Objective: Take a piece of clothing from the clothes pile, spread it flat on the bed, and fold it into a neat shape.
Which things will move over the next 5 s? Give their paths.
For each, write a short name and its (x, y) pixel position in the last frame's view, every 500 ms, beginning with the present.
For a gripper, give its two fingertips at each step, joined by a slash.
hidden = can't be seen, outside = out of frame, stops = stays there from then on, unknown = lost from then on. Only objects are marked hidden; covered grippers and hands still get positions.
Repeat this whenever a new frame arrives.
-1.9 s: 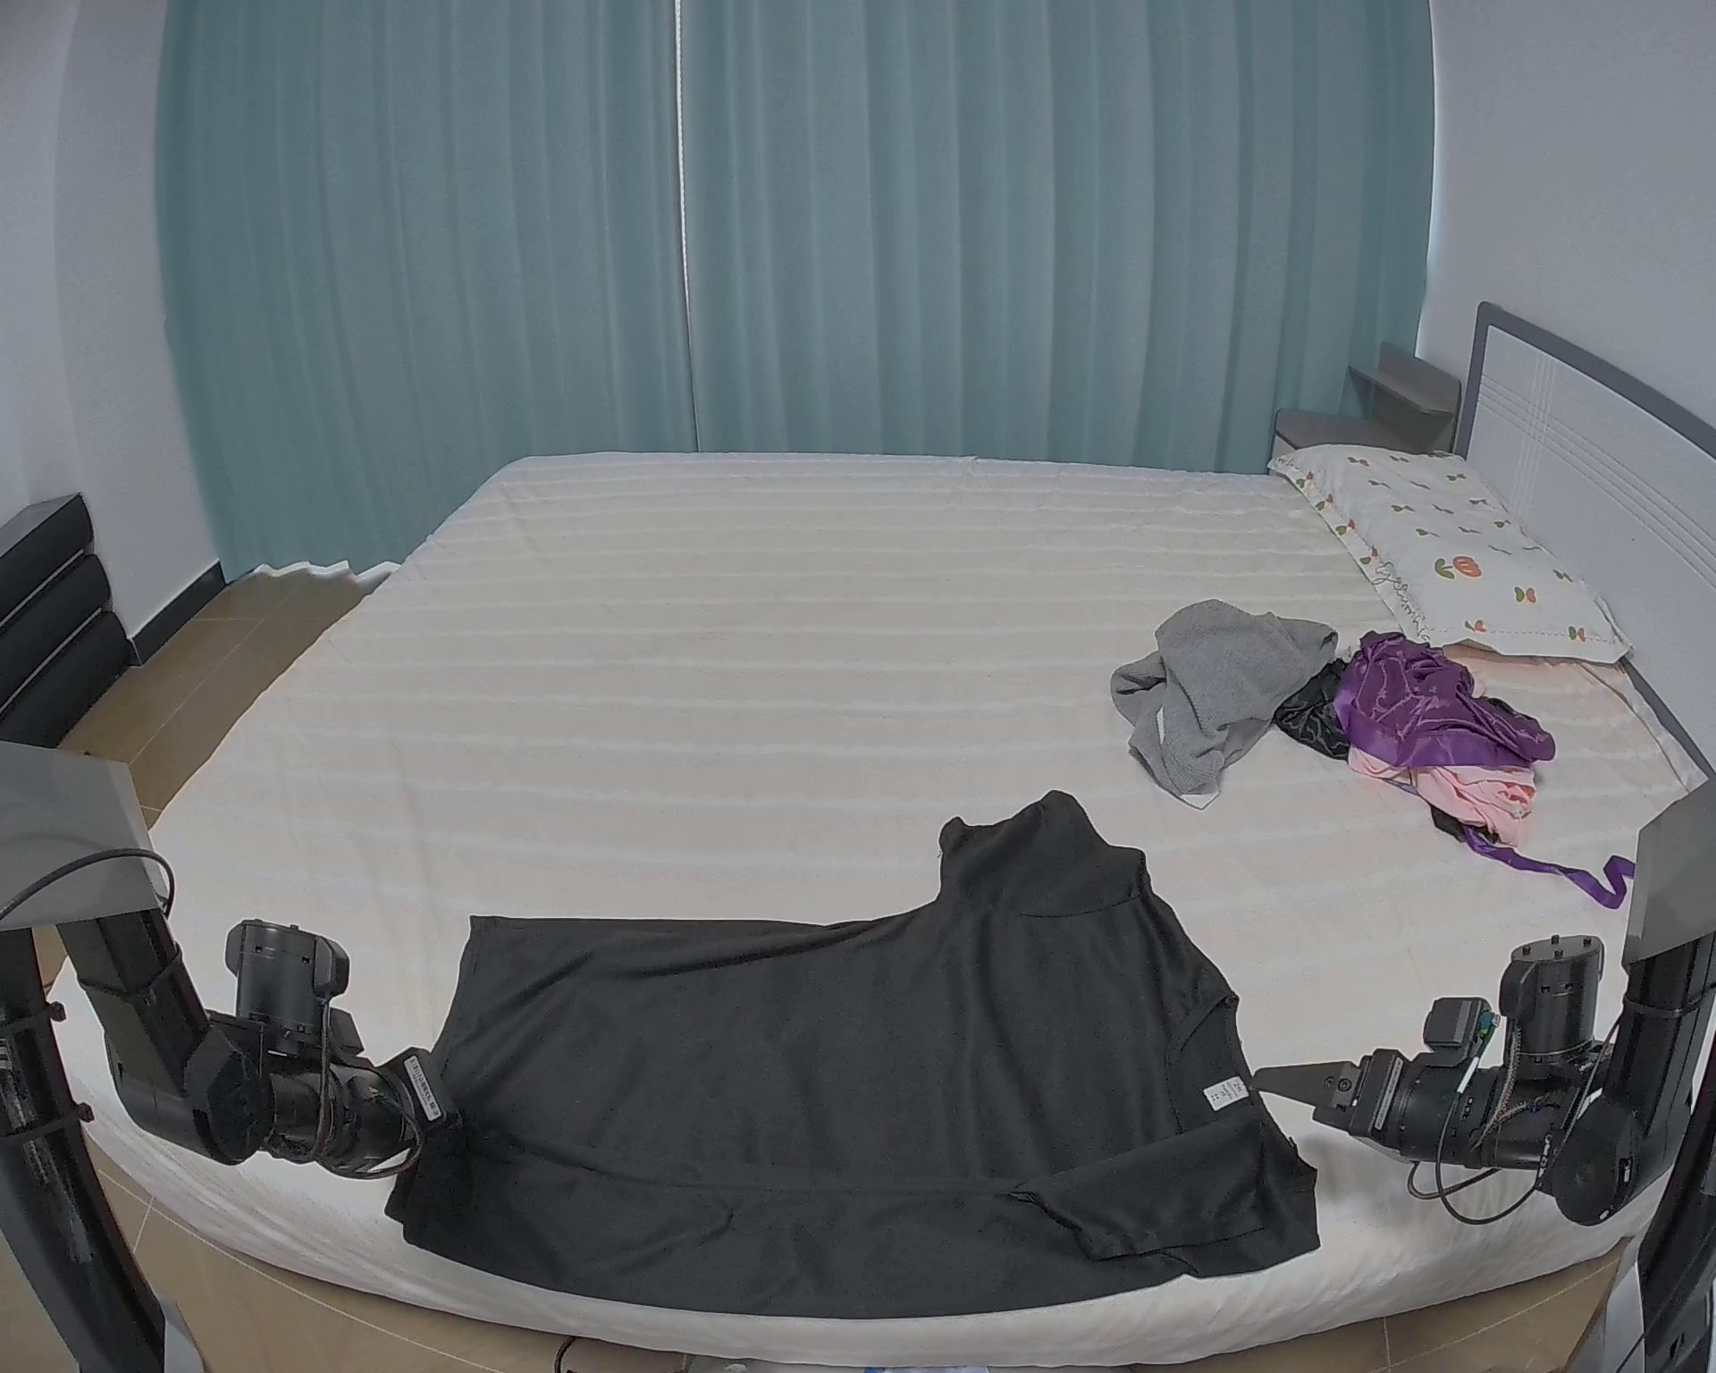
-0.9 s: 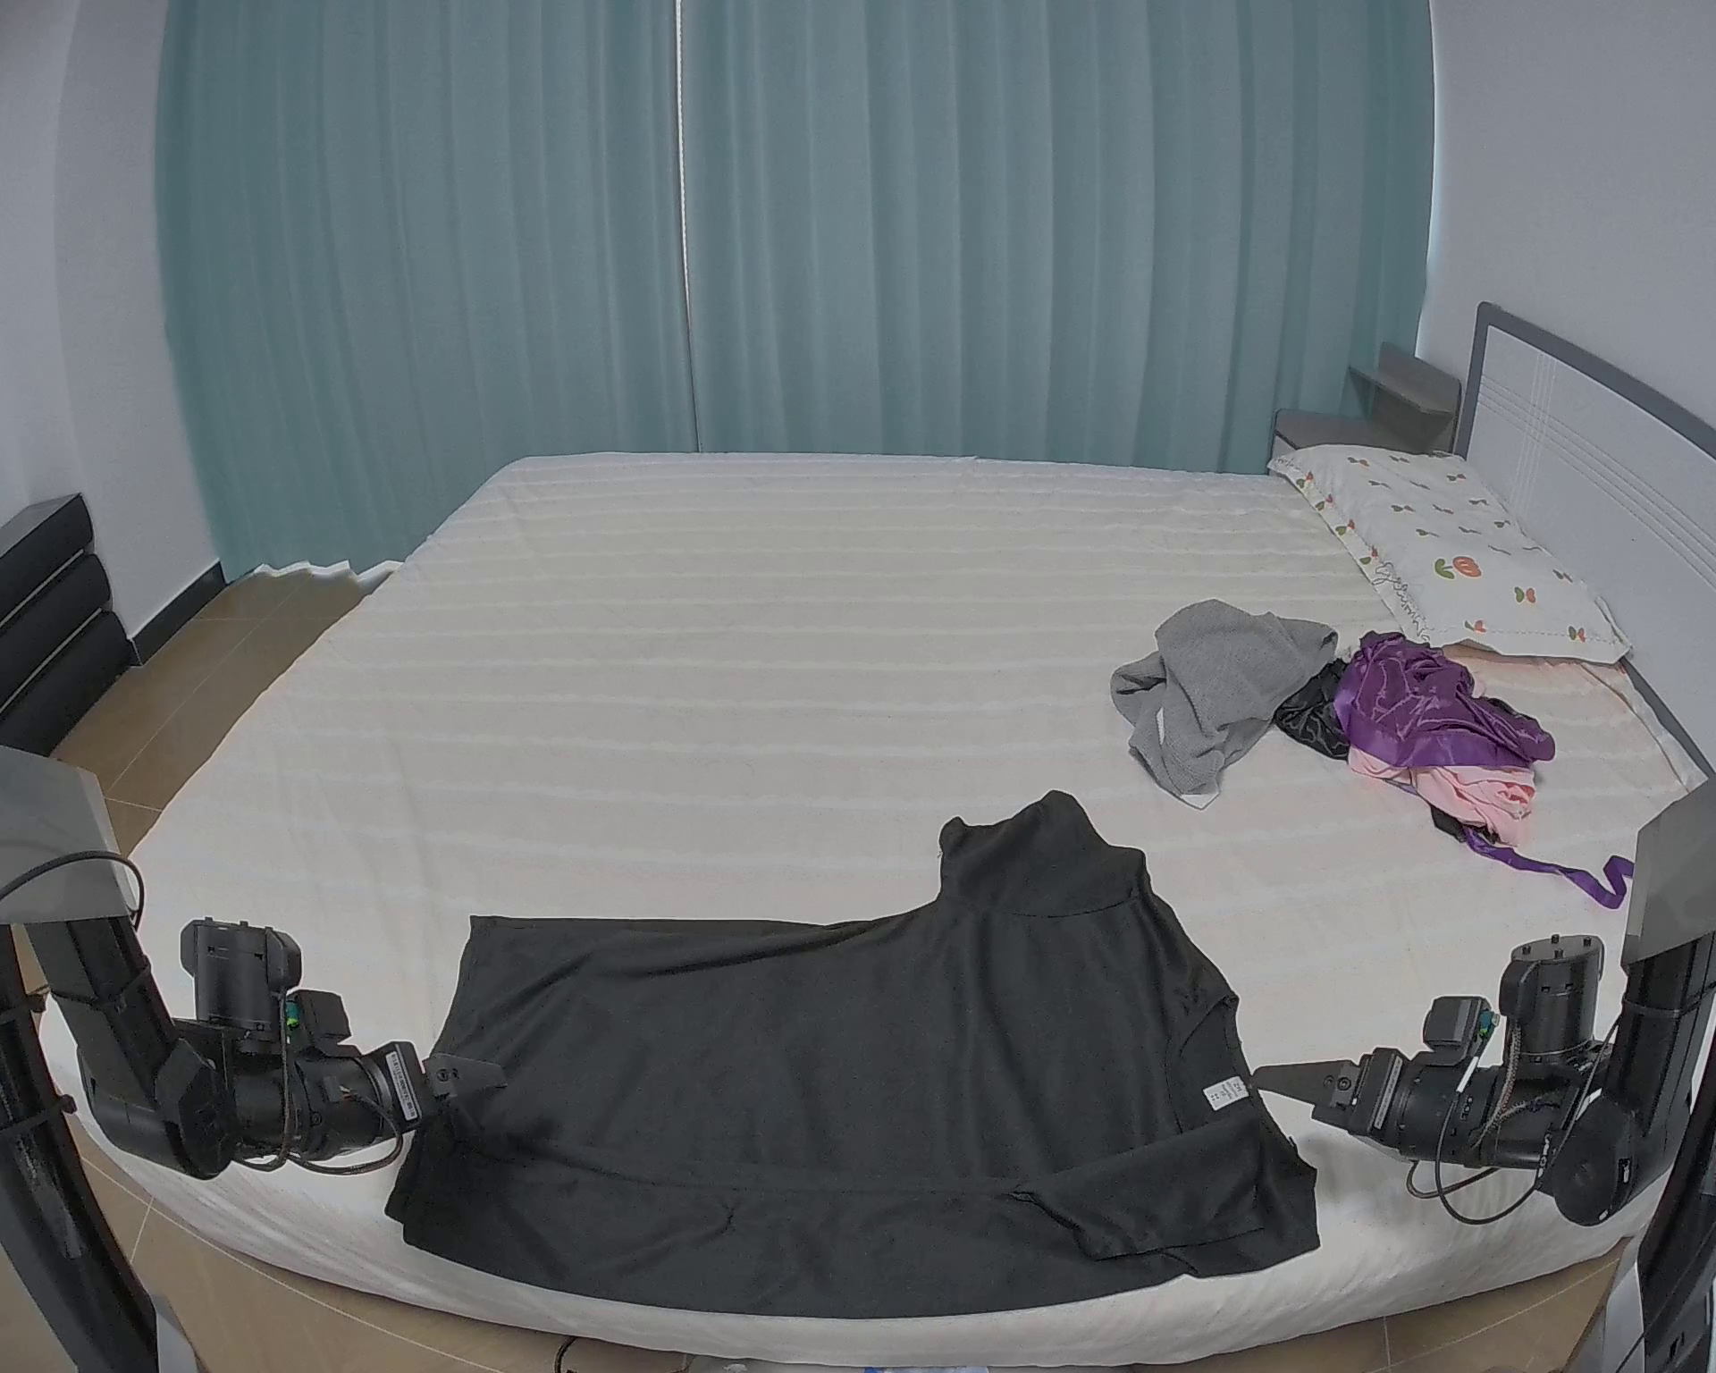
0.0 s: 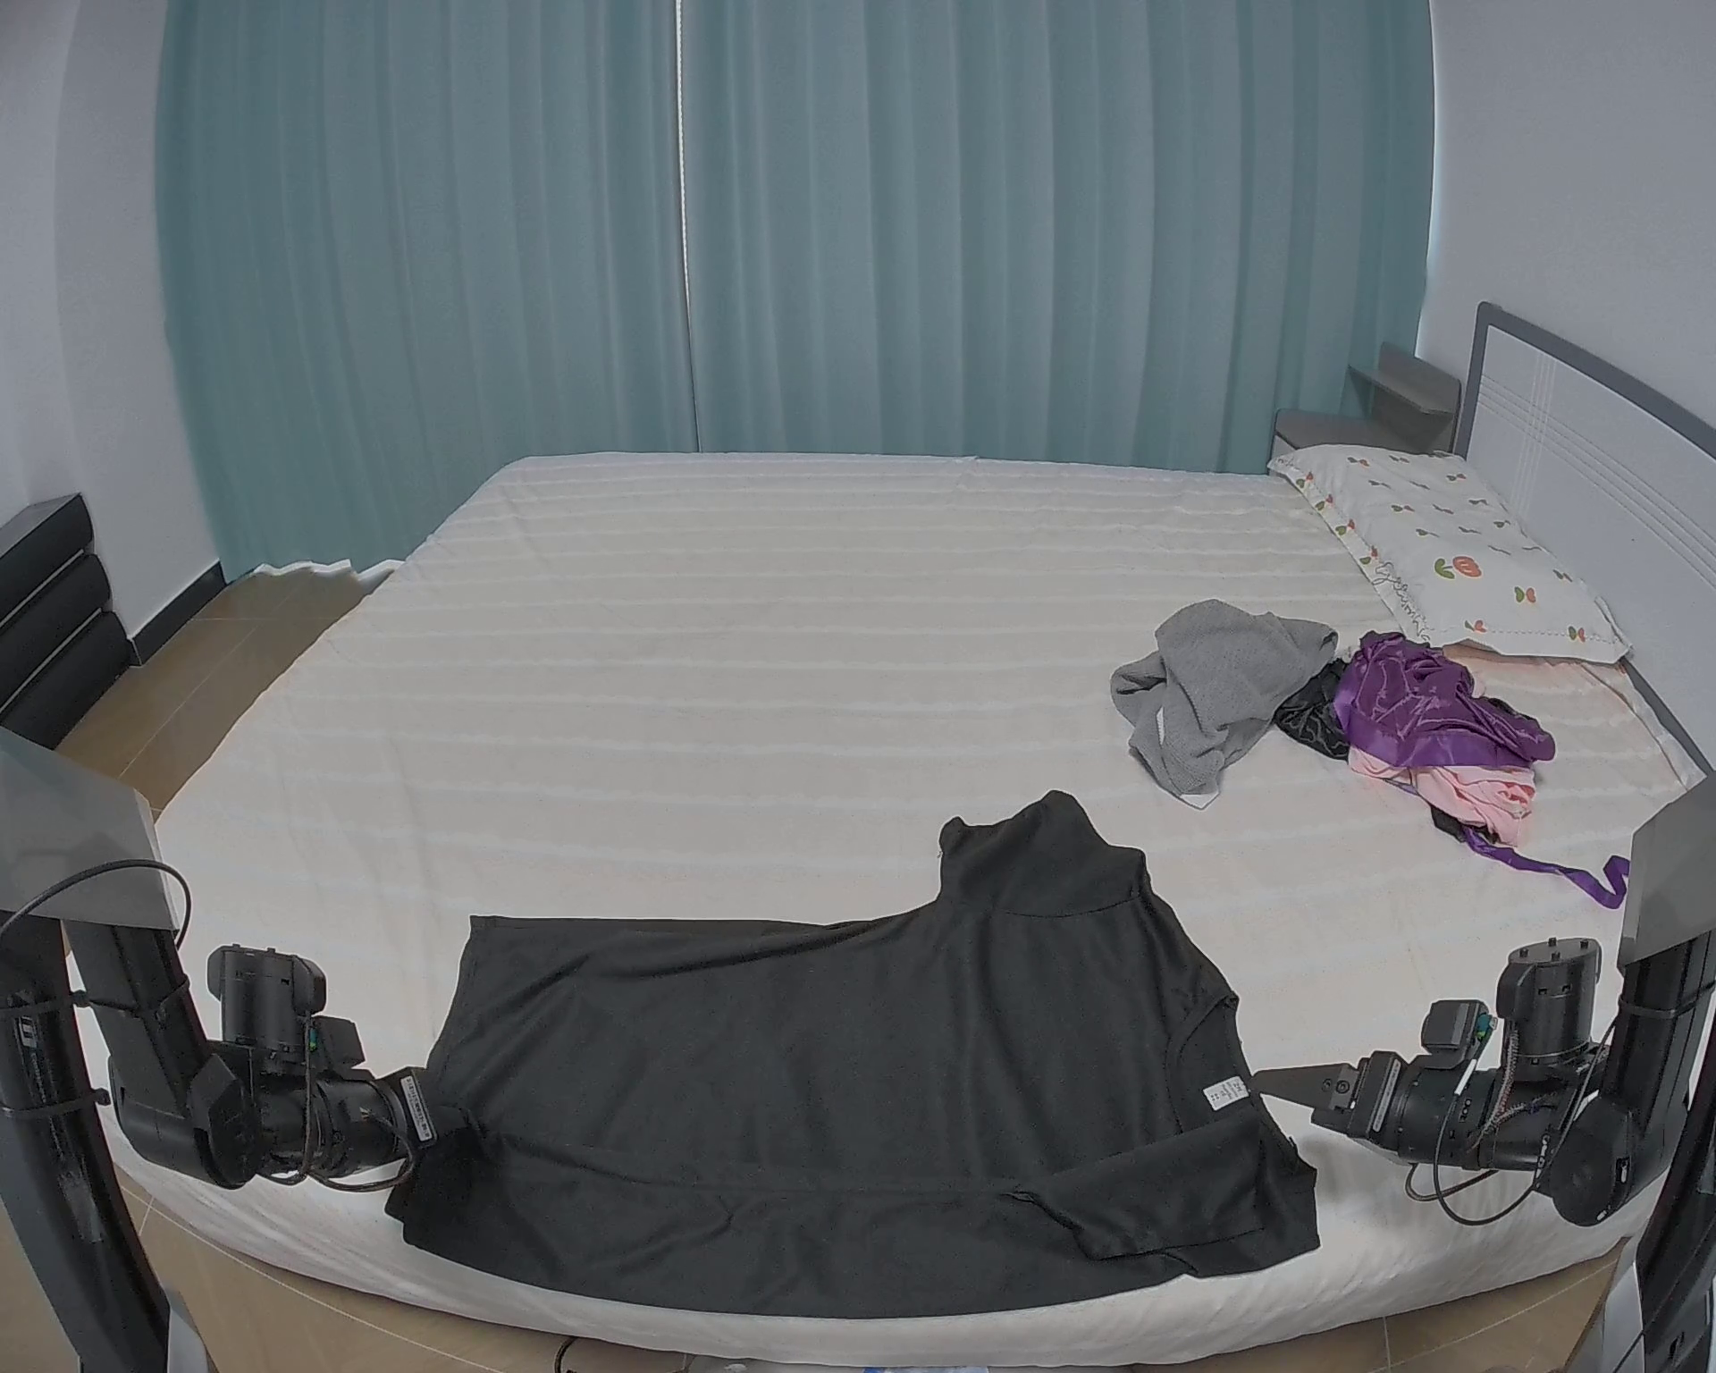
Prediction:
robot's left gripper: (456, 1122)/(461, 1120) (429, 1123)/(434, 1121) (406, 1106)/(411, 1103) (397, 1097)/(402, 1095) (397, 1097)/(402, 1094) (397, 1099)/(401, 1097) (379, 1094)/(383, 1091) (357, 1114)/(362, 1111) (335, 1144)/(340, 1142) (330, 1176)/(335, 1175) (331, 1167)/(336, 1166)
robot's right gripper: (1258, 1081)/(1317, 1116) (1257, 1081)/(1317, 1116) (1252, 1077)/(1314, 1107) (1201, 1099)/(1271, 1109) (1183, 1114)/(1256, 1113) (1232, 1131)/(1236, 1131) (1282, 1120)/(1285, 1120) (1312, 1150)/(1315, 1150) (1350, 1159)/(1353, 1158) (1354, 1197)/(1357, 1196) (1349, 1189)/(1353, 1188)

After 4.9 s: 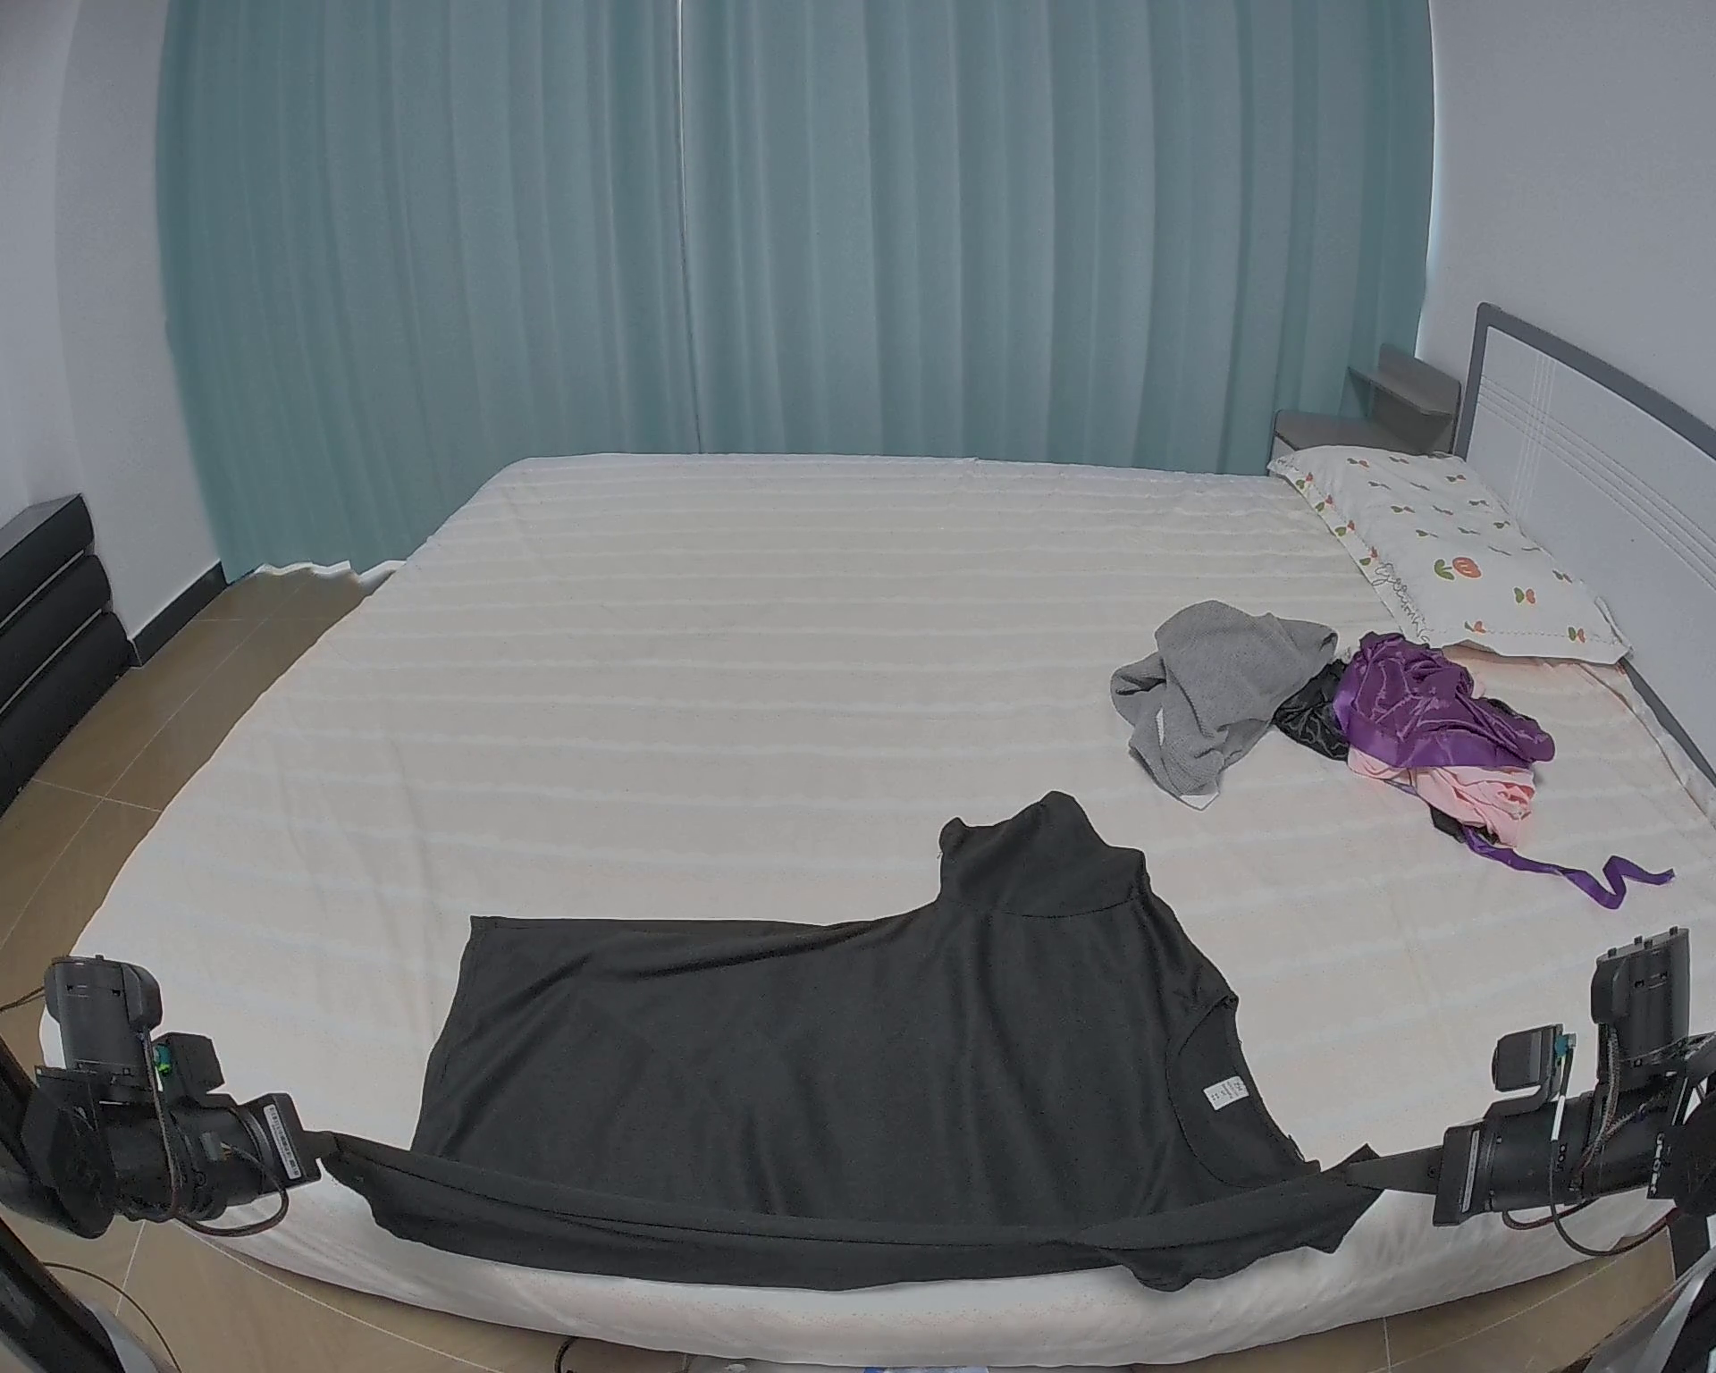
black T-shirt: (874, 1086) (871, 1078) (871, 1087) (871, 1087) (871, 1083) (871, 1083) (871, 1083) (871, 1083) (876, 1083) (909, 1086) (917, 1086)
robot's left gripper: (327, 1148)/(332, 1146) (327, 1123)/(332, 1122) (336, 1151)/(341, 1150) (353, 1115)/(358, 1113) (382, 1109)/(388, 1107) (415, 1114)/(421, 1112) (426, 1107)/(435, 1103) (387, 1125)/(475, 1079) (359, 1112)/(439, 1058) (374, 1086)/(452, 1024) (446, 977)/(524, 914)
robot's right gripper: (1354, 1172)/(1358, 1171) (1346, 1135)/(1350, 1135) (1342, 1179)/(1347, 1178) (1314, 1139)/(1318, 1139) (1287, 1098)/(1291, 1098) (1244, 1082)/(1249, 1082) (1228, 1081)/(1244, 1082) (1203, 1039)/(1280, 1067) (1211, 1029)/(1281, 1071) stops

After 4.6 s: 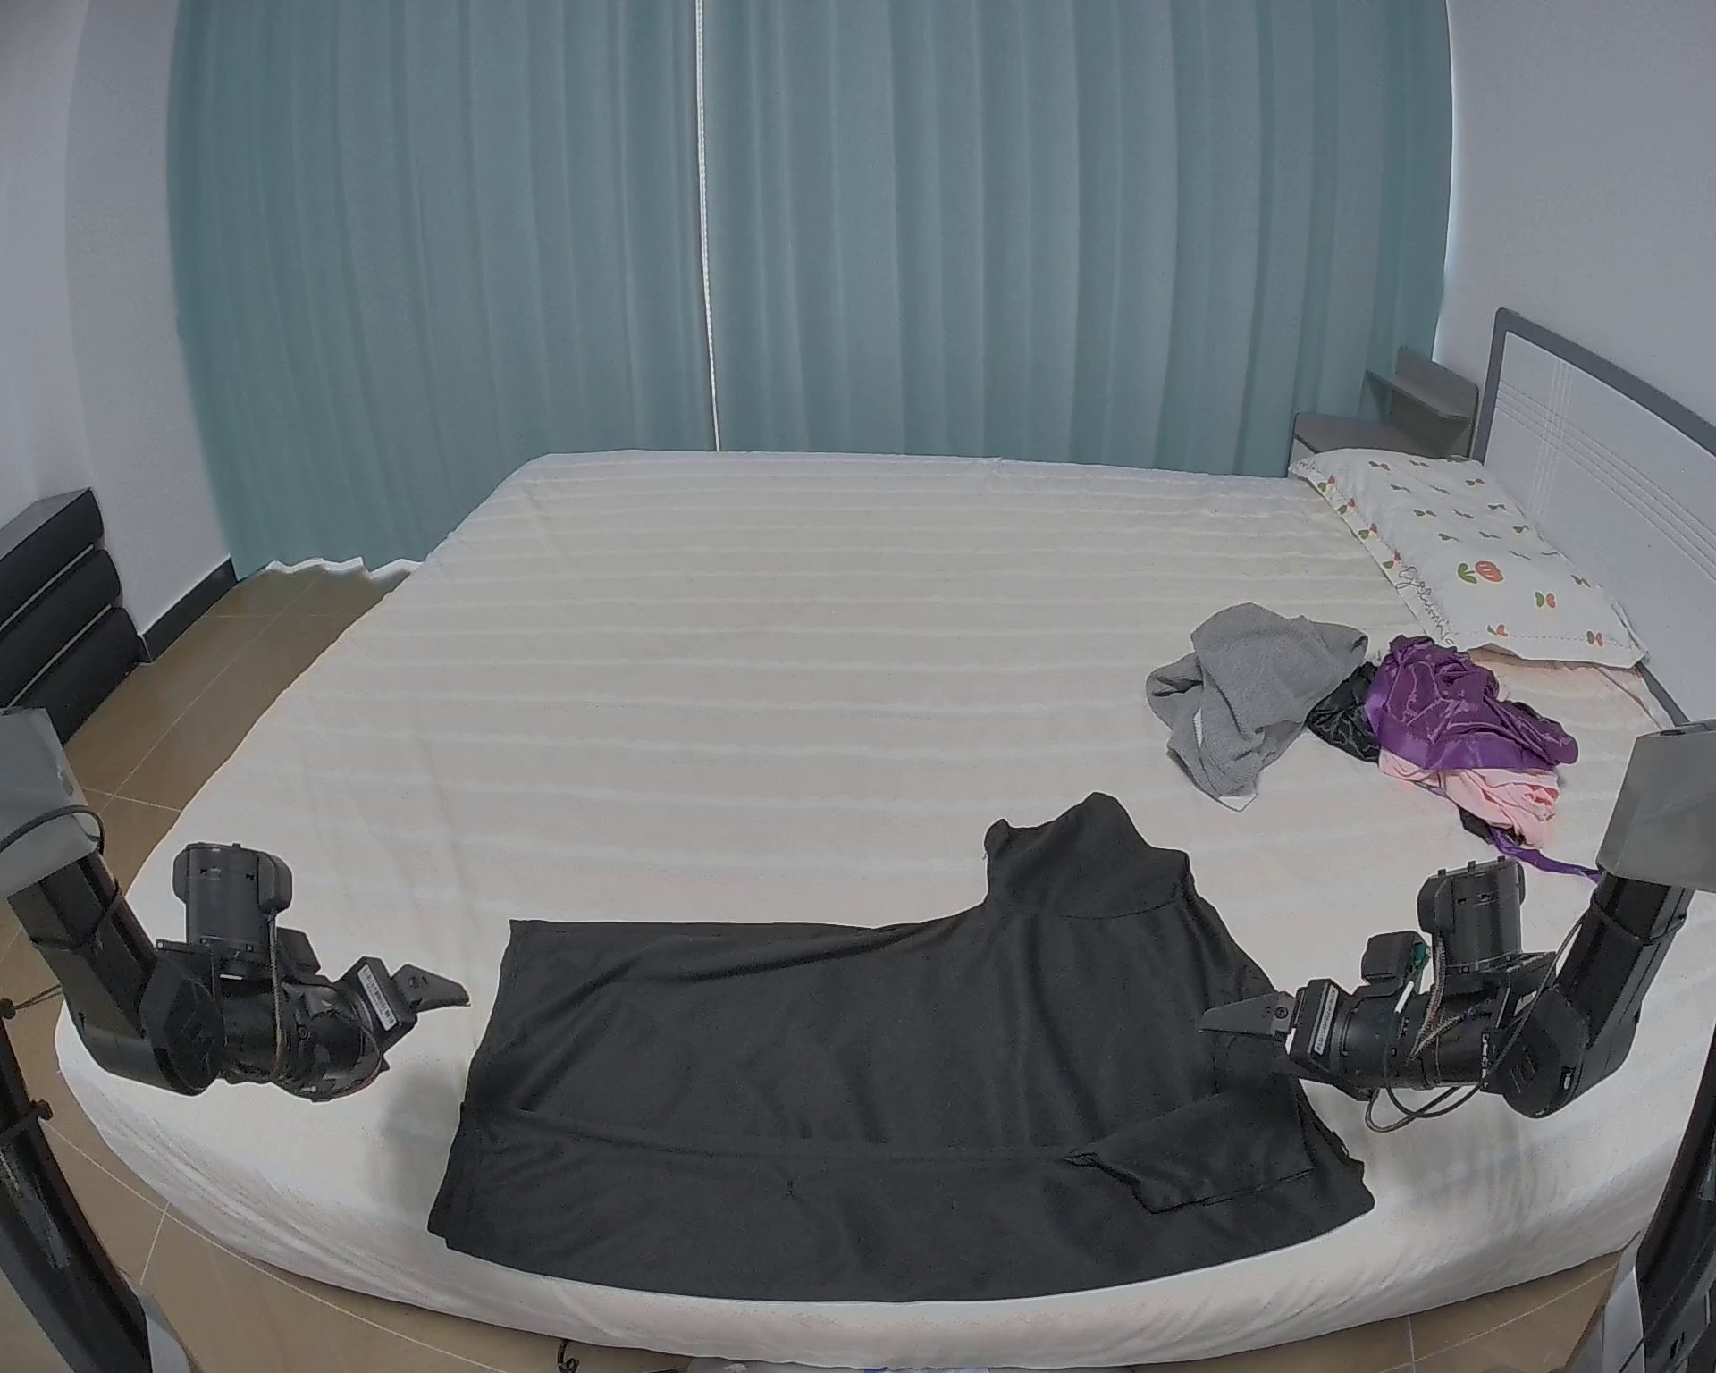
robot's left gripper: (386, 1065)/(464, 1001) (461, 956)/(539, 894) (506, 913)/(581, 857) (503, 923)/(578, 869) (530, 916)/(551, 901) (517, 902)/(521, 899) (499, 884)/(503, 880) (498, 887)/(501, 883) (498, 889)/(502, 885) (493, 902)/(526, 870) (509, 919)/(579, 860)
robot's right gripper: (1208, 1023)/(1278, 1065) (1209, 1020)/(1279, 1062) (1204, 1032)/(1274, 1073) (1199, 1040)/(1269, 1081) (1196, 1029)/(1267, 1070) (1147, 974)/(1225, 1010) (1119, 865)/(1198, 905) (1124, 811)/(1202, 850) (1165, 844)/(1172, 848) stops

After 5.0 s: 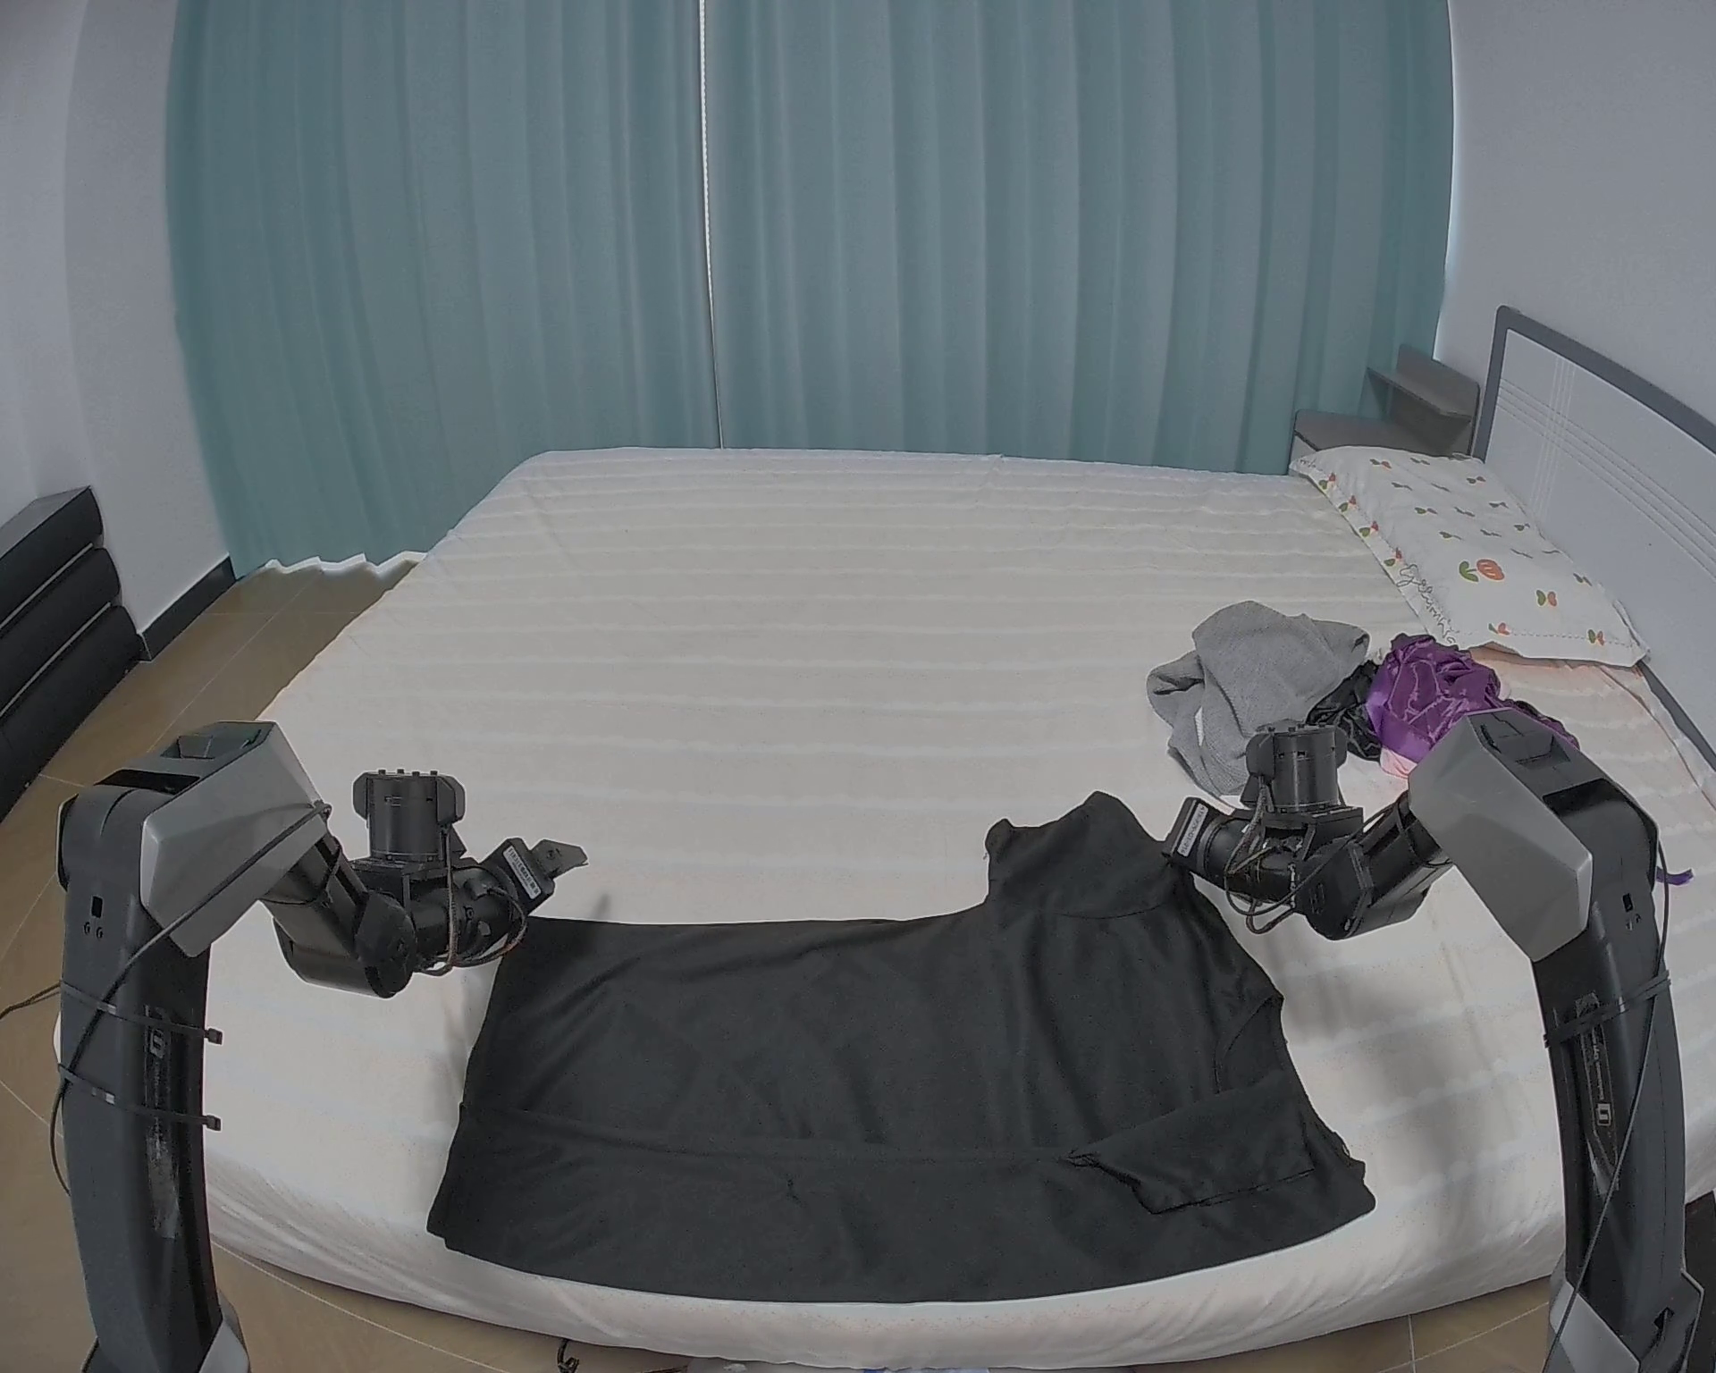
black T-shirt: (914, 1083) (912, 1079) (910, 1074) (908, 1072) (901, 1083) (901, 1083) (901, 1106) (903, 1125) (904, 1138) stops
robot's left gripper: (509, 919)/(579, 860) (536, 913)/(550, 902) (520, 908)/(526, 905) (503, 887)/(508, 882) (492, 883)/(497, 879) (488, 881)/(494, 876) (489, 921)/(495, 916) (477, 956)/(483, 951) (467, 1006)/(473, 1002) (463, 1068)/(469, 1065) (458, 1109)/(500, 1091)
robot's right gripper: (1171, 844)/(1175, 846) (1175, 841)/(1179, 843) (1183, 828)/(1186, 831) (1218, 824)/(1222, 827) (1232, 857)/(1235, 860) (1243, 859)/(1247, 862) (1239, 909)/(1242, 913) (1262, 941)/(1265, 944) (1272, 1002)/(1275, 1005) (1272, 1048)/(1276, 1049) (1254, 1062)/(1273, 1068)

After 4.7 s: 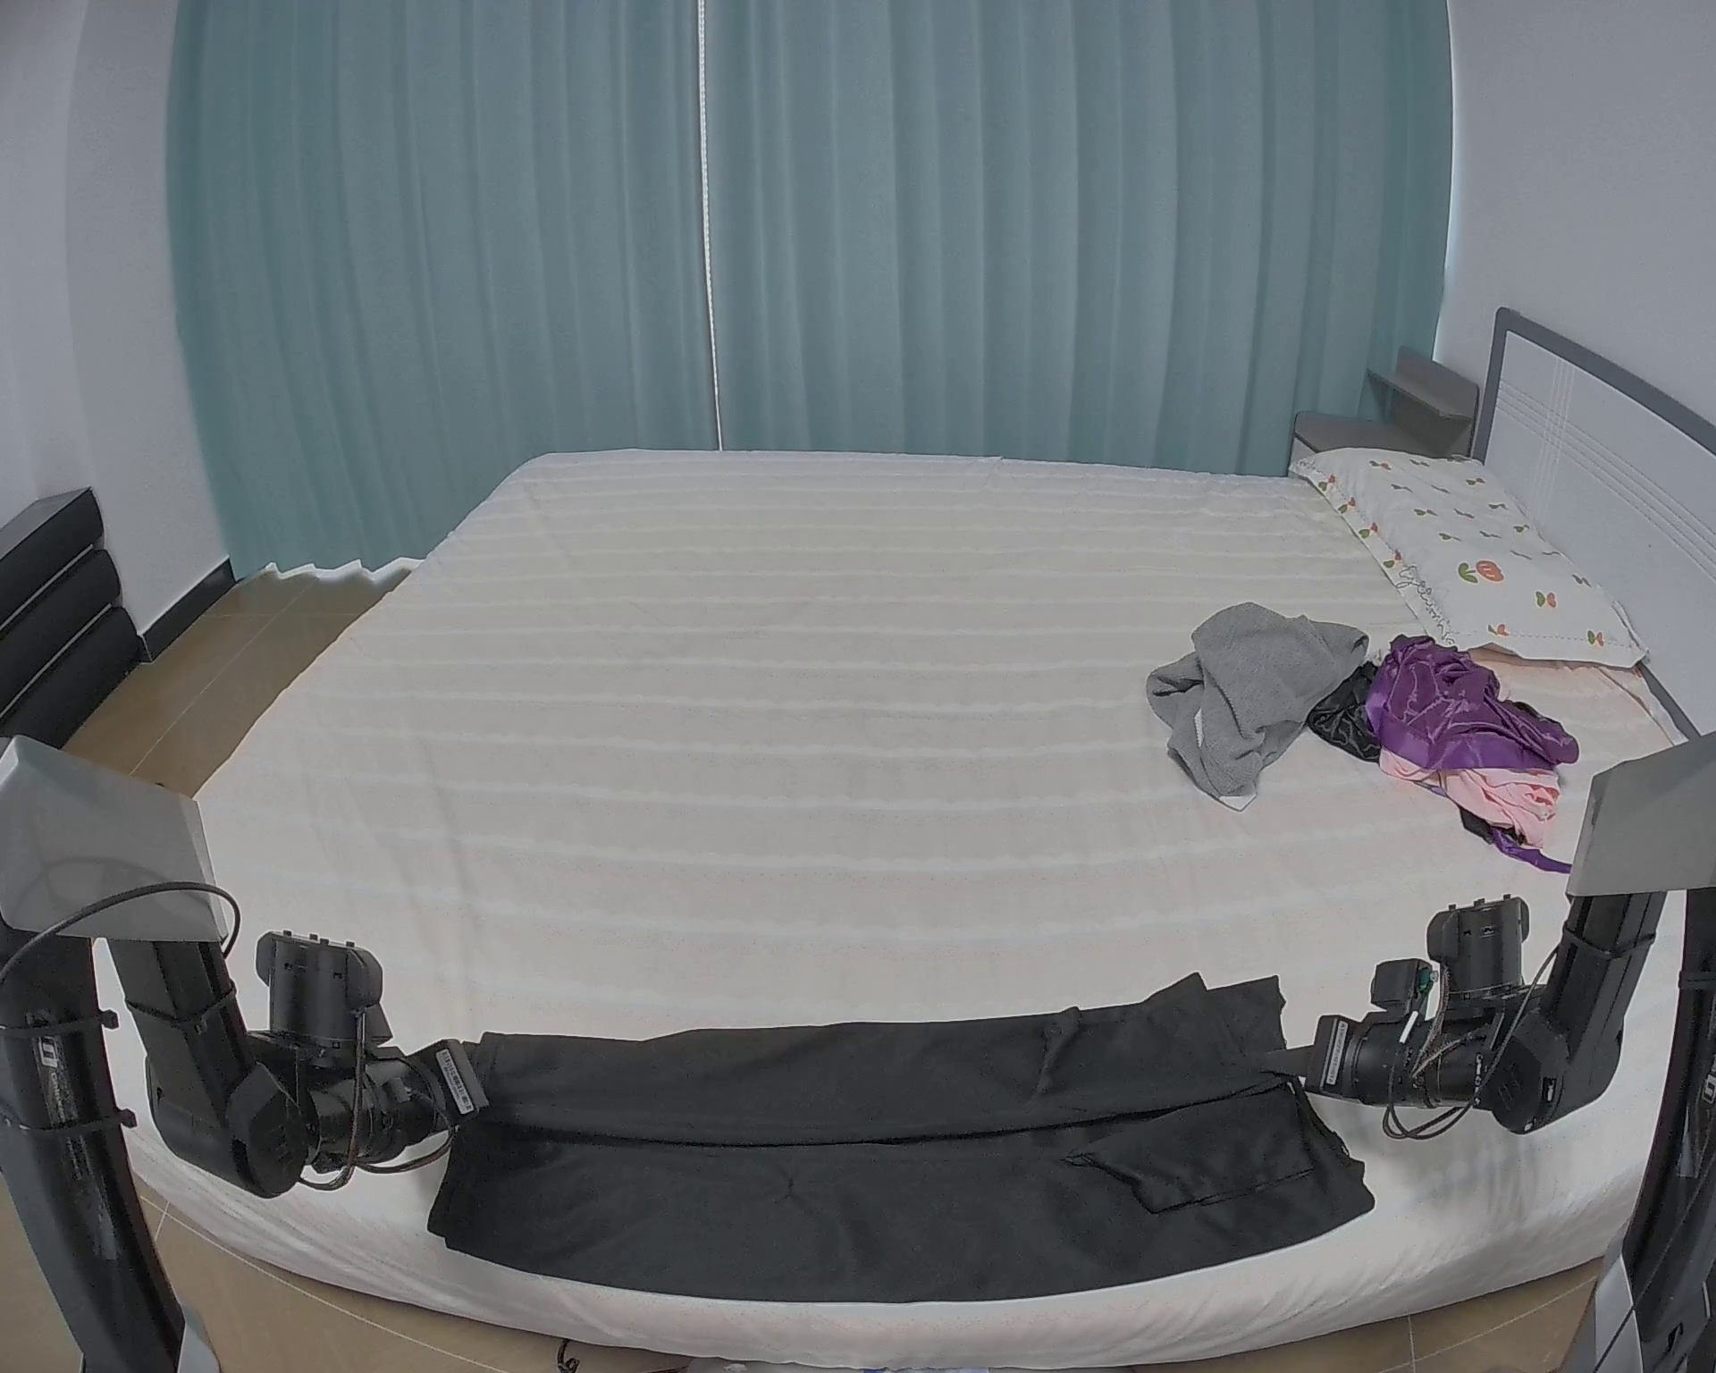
robot's left gripper: (470, 1091)/(476, 1088) (434, 1099)/(526, 1059) (443, 1021)/(529, 970) (485, 1036)/(507, 1025) (471, 1000)/(476, 997) (447, 1021)/(509, 977) (415, 1079)/(491, 1010) (441, 1126)/(526, 1061) (462, 1045)/(467, 1041) stops
robot's right gripper: (1269, 1062)/(1273, 1063) (1234, 1024)/(1298, 1054) (1231, 944)/(1290, 995) (1235, 954)/(1292, 1007) (1235, 960)/(1292, 1013) (1236, 958)/(1292, 1012) (1256, 936)/(1312, 1001) (1262, 960)/(1318, 1035) (1236, 1013)/(1306, 1081) (1218, 1019)/(1293, 1083) (1226, 1037)/(1289, 1089)

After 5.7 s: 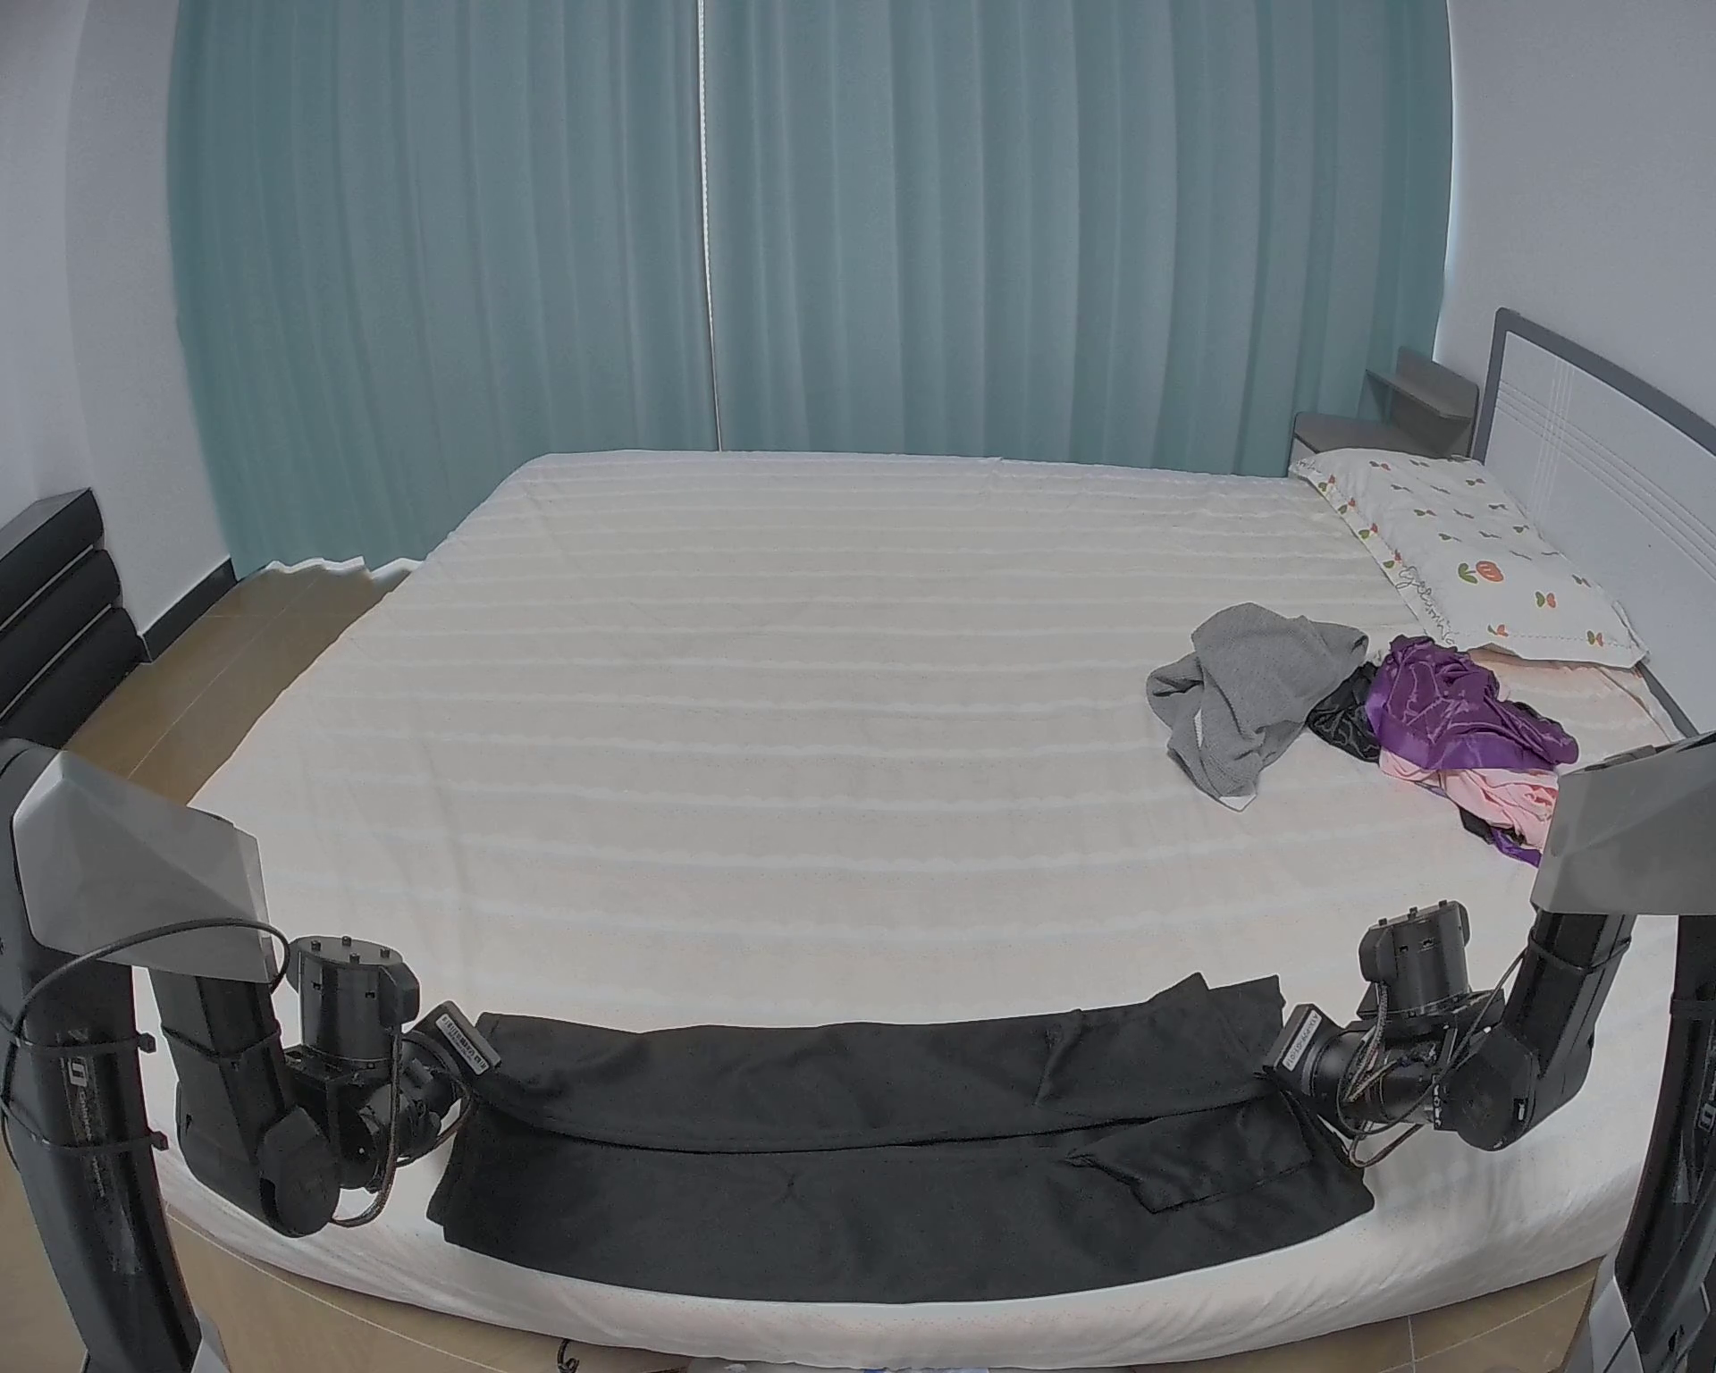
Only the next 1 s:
robot's right gripper: (1262, 1069)/(1268, 1074) (1221, 1022)/(1295, 1083) (1255, 1052)/(1260, 1056)

